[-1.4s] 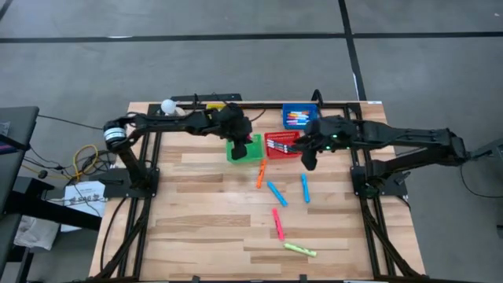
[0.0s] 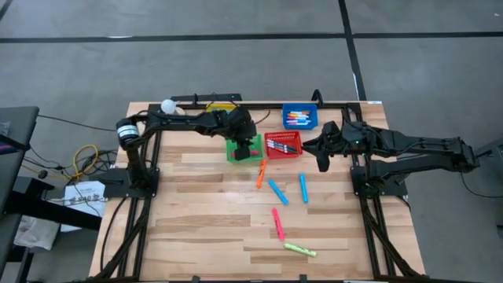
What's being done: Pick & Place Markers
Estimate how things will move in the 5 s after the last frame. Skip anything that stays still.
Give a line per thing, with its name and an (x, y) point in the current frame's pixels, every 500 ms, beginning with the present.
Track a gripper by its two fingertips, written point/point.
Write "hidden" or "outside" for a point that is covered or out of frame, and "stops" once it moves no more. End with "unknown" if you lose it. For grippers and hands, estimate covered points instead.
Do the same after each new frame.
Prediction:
orange marker: (261, 174) (261, 174) (261, 174) (261, 174) hidden (261, 174) (261, 174) (263, 168) (258, 147) (247, 131) (245, 140)
robot's left gripper: (253, 140)/(253, 145) (262, 150)/(264, 157) (266, 173)/(271, 177) (264, 177)/(270, 181) (261, 176)/(266, 180) (258, 177)/(264, 180) (257, 183)/(260, 185) (257, 182)/(259, 183) (251, 152)/(253, 154) (238, 132)/(239, 134) (238, 144)/(239, 147)
robot's right gripper: (301, 147)/(302, 145) (301, 148)/(302, 145) (301, 153)/(302, 150) (302, 158)/(302, 155) stops

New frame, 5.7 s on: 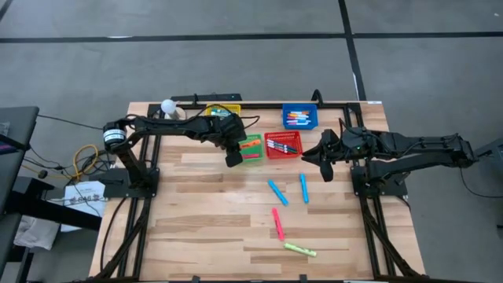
blue marker: (304, 188) (304, 188) (304, 188) (304, 188) (304, 188) (304, 188) (304, 188) (304, 188) (304, 187) (297, 179) (279, 158)
robot's right gripper: (302, 158)/(302, 155) (301, 158)/(302, 155) (301, 158)/(302, 155) (301, 157)/(302, 155) (299, 164)/(299, 161) (307, 179)/(309, 176) (302, 191)/(310, 185) (304, 198)/(311, 191) (302, 199)/(307, 195) (305, 194)/(306, 192) (279, 165)/(280, 163)

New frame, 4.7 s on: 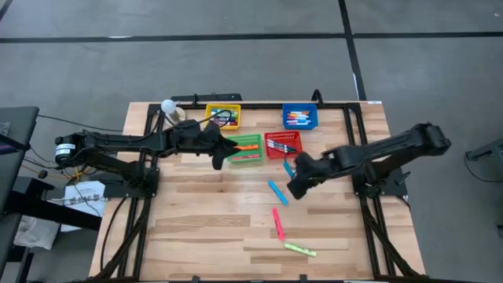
blue marker: (292, 174) (270, 148) (252, 143) (240, 146) (237, 148) (237, 147) (237, 145) (240, 145) (243, 144) (244, 147) (245, 149)
robot's left gripper: (238, 145)/(240, 150) (243, 140)/(243, 146) (243, 137)/(243, 144) (243, 135)/(242, 142) (243, 136)/(242, 139) (243, 136)/(243, 139) (243, 136)/(244, 139) (253, 140)/(254, 143) (255, 138)/(255, 141) (253, 144)/(253, 147) (253, 147)/(253, 151)
robot's right gripper: (296, 186)/(298, 184) (270, 159)/(271, 157) (252, 154)/(252, 152) (237, 157)/(238, 156) (237, 158)/(237, 157) (242, 162)/(242, 158) (274, 170)/(277, 163) (287, 155)/(288, 150) (301, 153)/(301, 149) (309, 151)/(309, 148) (309, 150)/(309, 147)

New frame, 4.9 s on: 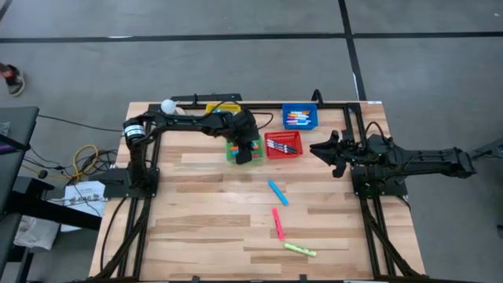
blue marker: (277, 193) (277, 193) (277, 193) (277, 193) (277, 193) hidden hidden hidden (272, 186) (260, 170) (250, 157)
robot's left gripper: (253, 147)/(253, 150) (254, 145)/(254, 150) (253, 126)/(255, 133) (232, 129)/(233, 137) (217, 134)/(219, 141) (217, 138)/(218, 145) (217, 138)/(219, 144) (217, 137)/(219, 143) (217, 136)/(219, 143) (221, 142)/(221, 149) (236, 142)/(233, 151)
robot's right gripper: (309, 150)/(309, 147) (309, 150)/(309, 147) (311, 151)/(310, 148) (301, 171)/(301, 167) (286, 183)/(289, 176) (279, 198)/(284, 191) (281, 201)/(286, 194) (282, 201)/(287, 196) (284, 198)/(286, 196) (263, 177)/(264, 175) (247, 162)/(248, 160)

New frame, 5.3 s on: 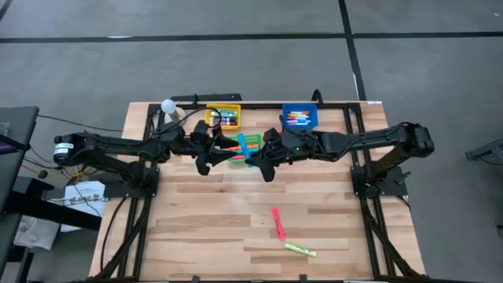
blue marker: (245, 150) (245, 146) (245, 145) (244, 145) (244, 145) (244, 143) (244, 140) (243, 134) (239, 136) (241, 143) (244, 150)
robot's left gripper: (240, 145)/(237, 154) (242, 141)/(240, 150) (242, 135)/(241, 144) (242, 136)/(240, 144) (250, 136)/(249, 145) (248, 137)/(247, 140) (247, 133)/(247, 136) (249, 128)/(249, 131) (247, 134)/(248, 138) (250, 143)/(250, 145) (253, 142)/(253, 145)
robot's right gripper: (246, 161)/(247, 159) (246, 158)/(247, 156) (245, 159)/(246, 157) (245, 156)/(245, 154) (245, 155)/(245, 153) (245, 155)/(245, 153) (252, 167)/(254, 161) (277, 186)/(279, 176) (285, 167)/(288, 160) (305, 157)/(306, 151) (308, 158)/(309, 153)

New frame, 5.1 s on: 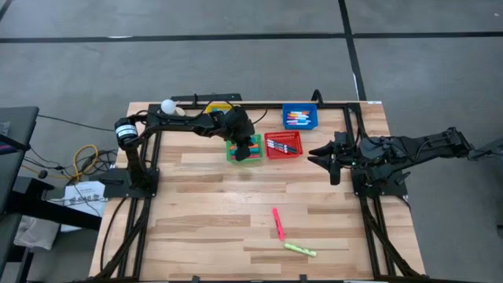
light green marker: (300, 250) (300, 250) (300, 250) (300, 250) (300, 250) (300, 250) hidden hidden hidden hidden (296, 230)
robot's left gripper: (253, 142)/(253, 145) (252, 141)/(253, 149) (252, 133)/(254, 141) (239, 150)/(241, 157) (236, 151)/(238, 159) (237, 155)/(238, 163) (237, 158)/(238, 167) stops
robot's right gripper: (308, 158)/(309, 153) (308, 158)/(309, 153) (302, 173)/(302, 168) (307, 220)/(306, 215) (315, 248)/(314, 242) (306, 255)/(305, 248) (301, 253)/(301, 246) (300, 252)/(301, 246) (299, 252)/(299, 246) (299, 249)/(299, 246) (291, 232)/(291, 229)

